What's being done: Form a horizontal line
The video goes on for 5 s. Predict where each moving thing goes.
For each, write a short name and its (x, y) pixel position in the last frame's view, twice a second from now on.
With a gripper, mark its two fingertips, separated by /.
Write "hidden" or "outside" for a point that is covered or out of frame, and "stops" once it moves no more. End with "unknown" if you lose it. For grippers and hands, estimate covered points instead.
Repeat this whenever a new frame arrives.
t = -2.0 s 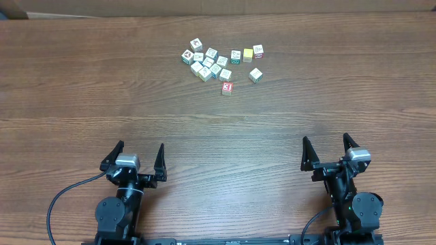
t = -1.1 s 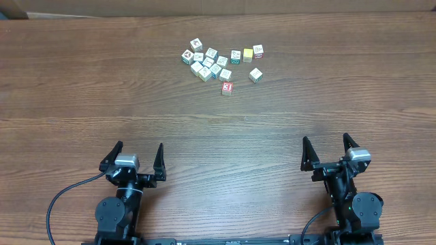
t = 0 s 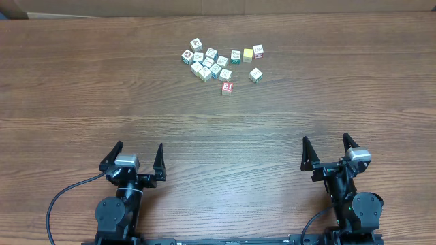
robot's left gripper: (122, 143)/(158, 145) (122, 143)/(158, 145) (122, 143)/(158, 145) (122, 143)/(158, 145) (122, 143)/(158, 145) (122, 143)/(158, 145) (121, 143)/(157, 144) (106, 133)/(149, 137) (95, 100)/(147, 114) (144, 58)/(179, 65) (178, 62)/(179, 62)

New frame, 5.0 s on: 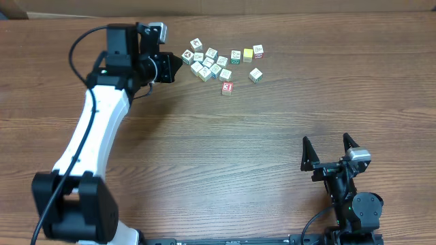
robot's left gripper: (178, 62)/(179, 62) (193, 65)/(200, 66) (200, 78)/(204, 80) (208, 80)/(220, 80) (214, 78)/(236, 82) (220, 82)/(232, 84) (221, 83)/(234, 86) (221, 84)/(233, 87) (221, 85)/(229, 86) (209, 83)/(224, 84) (208, 81)/(225, 82)

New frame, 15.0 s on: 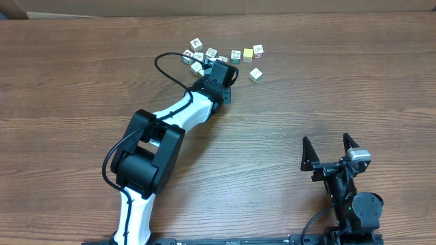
robot's left gripper: (208, 87)/(220, 87) (209, 87)/(219, 87) (206, 85)/(221, 85) (207, 81)/(220, 81) (208, 81)/(217, 81) (207, 77)/(215, 77) (204, 86)/(212, 86) (206, 94)/(214, 93) (208, 102)/(217, 101) (206, 107)/(215, 105) (206, 107)/(215, 106)

